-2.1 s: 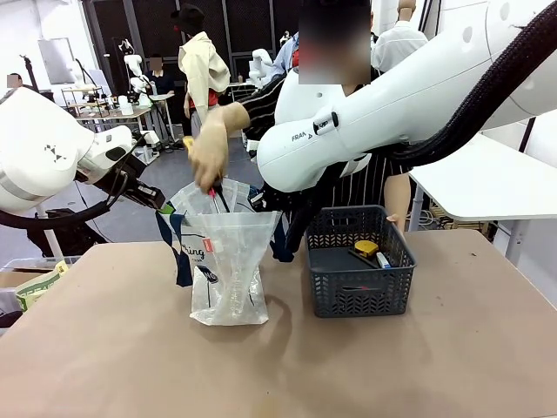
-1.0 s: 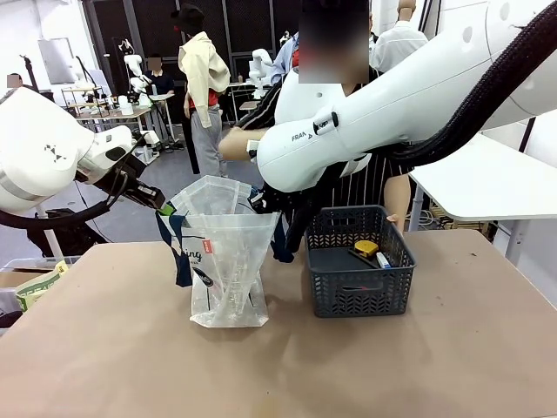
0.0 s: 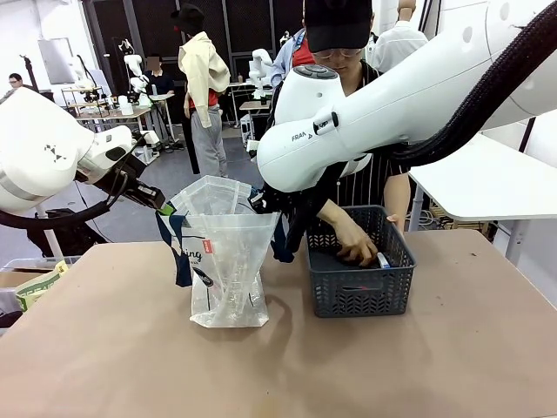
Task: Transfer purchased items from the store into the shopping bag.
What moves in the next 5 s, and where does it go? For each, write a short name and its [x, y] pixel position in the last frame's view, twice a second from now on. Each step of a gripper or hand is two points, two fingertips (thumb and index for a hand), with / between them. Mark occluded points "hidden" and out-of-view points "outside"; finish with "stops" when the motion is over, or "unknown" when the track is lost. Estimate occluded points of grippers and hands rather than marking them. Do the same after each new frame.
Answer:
red and black tool: [359, 287] [359, 287] [359, 287] [359, 287] hidden hidden [346, 260] hidden [229, 215] hidden hidden
hand on the left: [374, 252]/[366, 264] [361, 260]/[364, 273] [363, 275]/[363, 288] [372, 279]/[371, 288] [367, 265]/[366, 278] [362, 251]/[364, 266] [361, 244]/[365, 257] outside [241, 214]/[222, 223] [300, 216]/[292, 226] [362, 221]/[363, 233]

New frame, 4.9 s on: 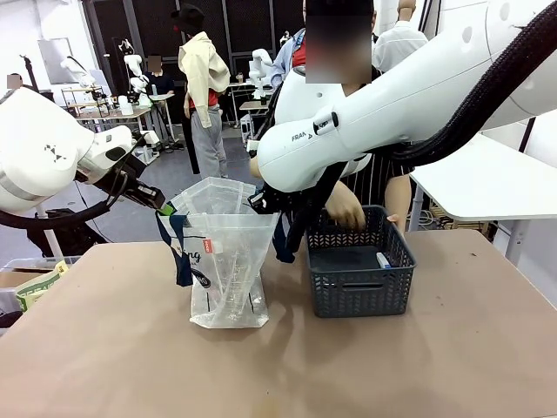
dark gray plastic basket: [359, 262] [359, 262] [359, 262] [359, 262] [359, 262] [359, 262] [359, 262] [359, 262] [350, 253] [376, 212] [429, 194]
white marker with blue cap: [385, 263] [382, 257] [377, 251] [363, 248] hidden hidden hidden hidden hidden hidden hidden
hand on the left: [359, 218]/[361, 230] [374, 235]/[373, 248] [383, 248]/[379, 262] [369, 246]/[366, 259] outside outside outside [306, 223]/[304, 244] [300, 214]/[298, 235] outside [371, 175]/[386, 188]
hand on the right: [387, 218]/[404, 239] [387, 218]/[403, 239] [387, 218]/[403, 239] [387, 218]/[403, 239] [387, 218]/[403, 239] [387, 218]/[402, 238] [387, 218]/[400, 236] [384, 213]/[398, 232] [368, 195]/[381, 212] [363, 167]/[381, 164] [391, 158]/[403, 158]
robot's left gripper: [176, 213]/[176, 213] [176, 213]/[176, 213] [176, 213]/[176, 213] [176, 213]/[176, 213] [176, 213]/[176, 213] [176, 213]/[176, 213] [176, 213]/[176, 213] [176, 213]/[176, 213] [181, 213]/[179, 213] [195, 212]/[185, 214] [205, 205]/[196, 210]
robot's right gripper: [273, 225]/[273, 225] [273, 225]/[273, 225] [273, 225]/[273, 225] [273, 225]/[273, 225] [273, 225]/[273, 225] [273, 225]/[273, 225] [273, 225]/[273, 225] [273, 225]/[273, 225] [273, 225]/[273, 225] [268, 225]/[267, 225] [251, 227]/[250, 227]

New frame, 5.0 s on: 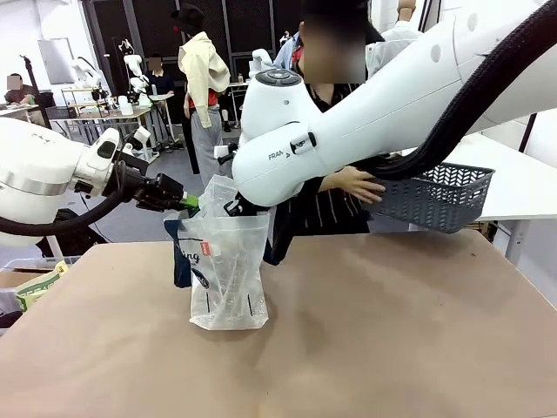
translucent shopping bag with navy handles: [225, 256] [222, 260] [220, 263] [219, 266] stops
dark gray plastic basket: [429, 194] [452, 167] [469, 164] [485, 167] [493, 169] [496, 170] stops
hand on the left: [371, 175]/[386, 188] [416, 155]/[430, 164] [440, 151]/[459, 160] [458, 151]/[483, 161] [465, 155]/[493, 165] [465, 160]/[491, 172] [465, 166]/[490, 178] stops
hand on the right: [391, 158]/[403, 158] outside outside outside outside outside [446, 150]/[453, 165] [446, 150]/[453, 165] outside [444, 151]/[452, 164] outside
robot's left gripper: [205, 205]/[196, 210] [212, 197]/[205, 205] [220, 196]/[214, 204] [227, 202]/[219, 208] [222, 212]/[215, 216] [220, 216]/[219, 216] stops
robot's right gripper: [251, 227]/[250, 227] [228, 233]/[227, 233] [217, 237]/[216, 237] [207, 239]/[207, 239] [206, 237]/[206, 238] [206, 238]/[206, 238] [207, 236]/[206, 236] [210, 224]/[200, 230] [228, 207]/[199, 220] [299, 174]/[260, 184] [394, 172]/[352, 174]

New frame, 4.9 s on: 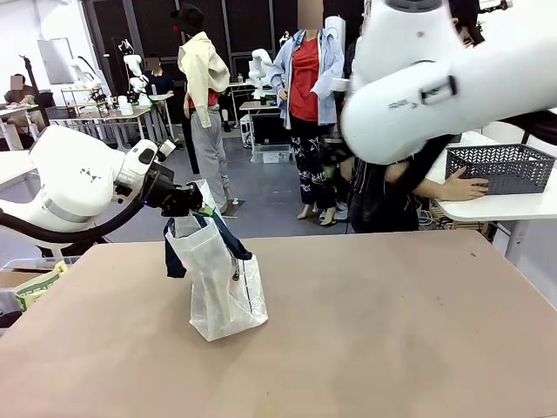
translucent shopping bag with navy handles: [217, 269] [216, 270] [216, 271] [216, 272] [144, 259] [72, 246] [52, 261] [46, 282] [40, 303] stops
robot's left gripper: [218, 217]/[218, 217] [219, 220]/[219, 220] [220, 220]/[220, 220] [213, 211]/[213, 211] [174, 178]/[173, 178] [77, 161]/[76, 161] [32, 213]/[31, 213] [46, 208]/[35, 209] [71, 154]/[39, 150] [175, 174]/[143, 159] [203, 209]/[178, 194]
robot's right gripper: [372, 169]/[331, 172] [464, 195]/[417, 192] [471, 199]/[424, 196] stops

